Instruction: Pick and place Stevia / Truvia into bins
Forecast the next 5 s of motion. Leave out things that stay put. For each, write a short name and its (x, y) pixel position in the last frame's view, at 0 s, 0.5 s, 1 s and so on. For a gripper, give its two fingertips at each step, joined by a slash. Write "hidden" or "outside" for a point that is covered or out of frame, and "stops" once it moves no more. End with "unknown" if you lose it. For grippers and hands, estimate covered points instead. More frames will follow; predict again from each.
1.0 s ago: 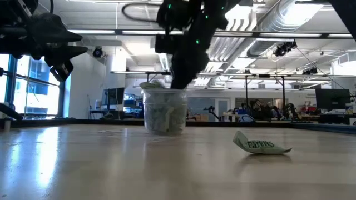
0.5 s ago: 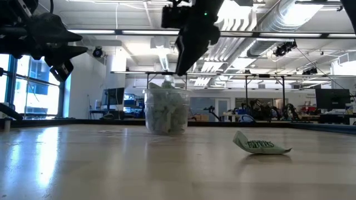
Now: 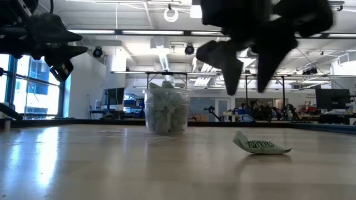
green Stevia packet: (260, 145) (260, 145) (260, 145) (240, 132) (206, 109) (173, 87) (176, 91) (182, 88) stops
clear plastic tub of packets: (167, 112) (167, 112) (167, 112) (167, 112) (167, 112) (166, 112) (169, 111) (175, 112) stops
robot's right gripper: (259, 88)/(233, 93) (255, 118)/(225, 117) (279, 146)/(248, 141) (263, 159)/(259, 158) (155, 62)/(155, 62) (179, 92)/(179, 92) (177, 102)/(177, 102) (184, 87)/(181, 84) (239, 39)/(237, 42) (289, 63)/(288, 69) (278, 18)/(272, 28)

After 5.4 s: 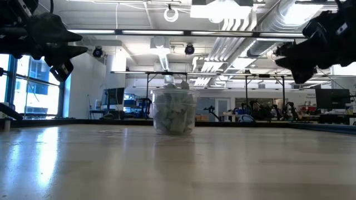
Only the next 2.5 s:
robot's right gripper: (281, 52)/(275, 60) (284, 63)/(277, 70) stops

